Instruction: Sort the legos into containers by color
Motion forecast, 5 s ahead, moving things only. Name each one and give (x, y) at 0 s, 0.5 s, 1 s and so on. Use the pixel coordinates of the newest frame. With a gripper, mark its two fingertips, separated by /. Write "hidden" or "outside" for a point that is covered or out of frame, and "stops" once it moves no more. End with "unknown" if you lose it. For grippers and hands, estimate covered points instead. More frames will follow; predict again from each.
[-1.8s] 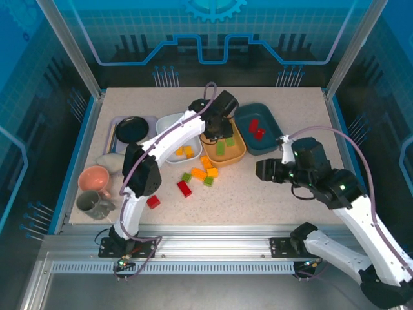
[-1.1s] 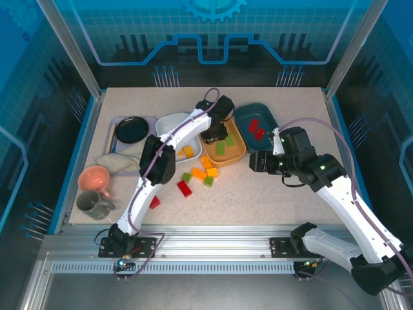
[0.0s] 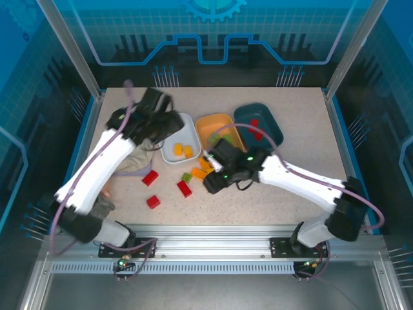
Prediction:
green square lego: hidden hidden (208, 181) (208, 181) (208, 181) hidden hidden hidden hidden hidden (229, 150)
red long lego: (185, 189) (185, 189) hidden hidden hidden hidden (268, 139) hidden hidden hidden (268, 139)
robot's left gripper: (165, 133)/(179, 124) (138, 201)/(150, 189) (141, 206)/(152, 194) (159, 194)/(172, 183) (186, 180)/(200, 173) (195, 184)/(211, 180) (198, 187)/(214, 186) (204, 183)/(212, 183) (209, 165)/(216, 165) (224, 141)/(231, 139) (225, 151)/(233, 149)
robot's right gripper: (210, 185)/(222, 177) (184, 199)/(198, 189) (184, 193)/(189, 190) (231, 143)/(238, 143) (266, 138)/(272, 140) (262, 135)/(273, 141) (261, 120)/(275, 128) (265, 148)/(279, 155) (261, 145)/(275, 150) (250, 145)/(264, 147) (249, 148)/(263, 150)

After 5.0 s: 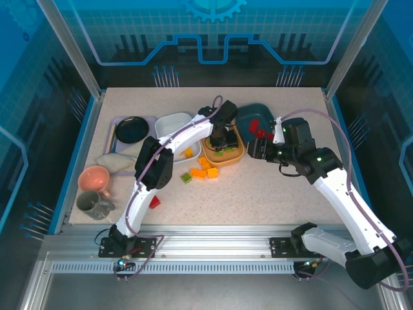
orange square lego: (212, 173) (212, 173) hidden hidden hidden hidden hidden hidden (181, 140) stops
robot's left gripper: (225, 150)/(233, 149) (221, 149)/(235, 146) (164, 135)/(178, 125) (146, 188)/(160, 176) (148, 189)/(161, 177) (148, 189)/(161, 177) (146, 185)/(159, 173) (146, 185)/(159, 174) (150, 188)/(164, 177) (165, 189)/(177, 181) (177, 180)/(194, 181)
robot's right gripper: (250, 147)/(264, 150) (245, 151)/(259, 152) (207, 171)/(220, 163) (209, 182)/(224, 175) (209, 177)/(222, 174) (211, 174)/(220, 172) (182, 148)/(191, 145) (178, 140)/(186, 139) (171, 135)/(183, 133) (203, 160)/(214, 156) (224, 165)/(236, 161)

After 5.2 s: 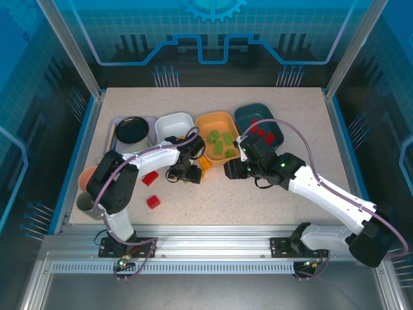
green square lego: (186, 178) (187, 180) hidden (212, 126) stops
robot's left gripper: (178, 178)/(194, 182) (185, 178)/(192, 180) (191, 156)/(199, 157) (211, 124)/(217, 124) (208, 124)/(216, 123) (199, 122)/(214, 119) (126, 182)/(141, 169) (109, 209)/(123, 193) (116, 205)/(131, 192) (160, 173)/(174, 163) (179, 156)/(193, 148)
robot's right gripper: (228, 168)/(240, 165) (230, 169)/(242, 166) (238, 157)/(250, 157) (240, 142)/(253, 144) (240, 144)/(252, 147) (219, 163)/(232, 160) (164, 204)/(175, 192) (149, 210)/(161, 200) (160, 199)/(166, 194) (232, 126)/(240, 127) (244, 114)/(250, 115)

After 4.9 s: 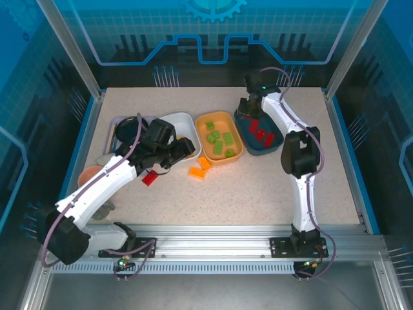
orange long lego: (197, 173) (197, 173) (197, 173) (197, 173) (197, 174) (195, 178) (185, 158) (176, 127) stops
robot's left gripper: (178, 158)/(191, 150) (183, 163)/(197, 156) (181, 180)/(194, 170) (188, 182)/(196, 169) (193, 180)/(200, 168) (194, 179)/(197, 174) (181, 153)/(185, 147) (173, 127)/(177, 123) (171, 132)/(180, 123) (128, 157)/(140, 141) (108, 203)/(120, 186)
robot's right gripper: (242, 114)/(249, 115) (243, 116)/(250, 118) (242, 111)/(255, 113) (242, 140)/(256, 141) (240, 143)/(254, 144) (240, 144)/(253, 144) (230, 146)/(242, 145) (216, 152)/(227, 149) (203, 165)/(214, 161) (159, 189)/(173, 178) (138, 189)/(160, 179)

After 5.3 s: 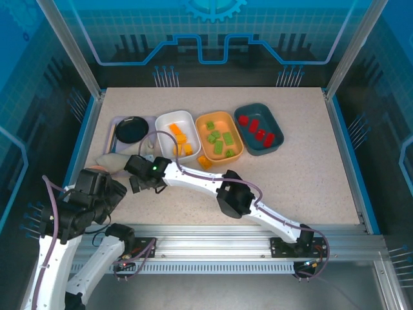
red long lego: hidden hidden hidden hidden hidden hidden hidden (257, 117) (266, 118) (262, 119) hidden
robot's left gripper: (106, 207)/(119, 190) (107, 207)/(121, 190) (109, 205)/(122, 188) (126, 201)/(138, 186) (171, 173)/(184, 163) (203, 156)/(217, 146) (204, 155)/(218, 146) (203, 157)/(217, 148) (204, 159)/(218, 150) (204, 160)/(217, 152) (198, 173)/(210, 165)
robot's right gripper: (138, 186)/(161, 179) (147, 179)/(162, 176) (163, 178)/(169, 176) (178, 182)/(184, 180) (235, 135)/(242, 135) (262, 117)/(267, 118) (260, 116)/(265, 117) (254, 119)/(260, 120) (261, 120)/(268, 122) (261, 118)/(269, 121) (240, 140)/(249, 140)

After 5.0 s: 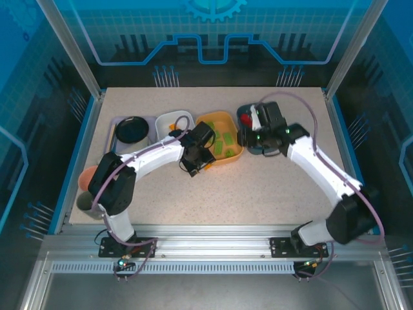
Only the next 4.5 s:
green square lego: (212, 139) hidden hidden hidden (212, 129) stops
green square lego: (230, 153) (232, 145) (232, 142) hidden hidden hidden (232, 142) stops
green square lego: (210, 125) (211, 119) stops
orange long lego: (205, 163) (205, 163) (203, 164) (190, 146) (184, 132) (186, 126) stops
orange container: (219, 138) (220, 130) stops
robot's left gripper: (198, 172)/(210, 164) (201, 170)/(216, 162) (198, 170)/(208, 165) (200, 169)/(206, 167) (180, 131)/(185, 126) (182, 130)/(191, 124) (162, 125)/(181, 112) (122, 169)/(146, 162) (127, 159)/(149, 154) (129, 152)/(150, 149)
robot's right gripper: (240, 138)/(249, 138) (246, 158)/(255, 158) (245, 159)/(254, 159) (245, 155)/(255, 154) (224, 138)/(235, 137) (221, 133)/(233, 132) (247, 126)/(270, 126) (279, 167)/(303, 168) (272, 156)/(295, 155) (271, 146)/(293, 145)

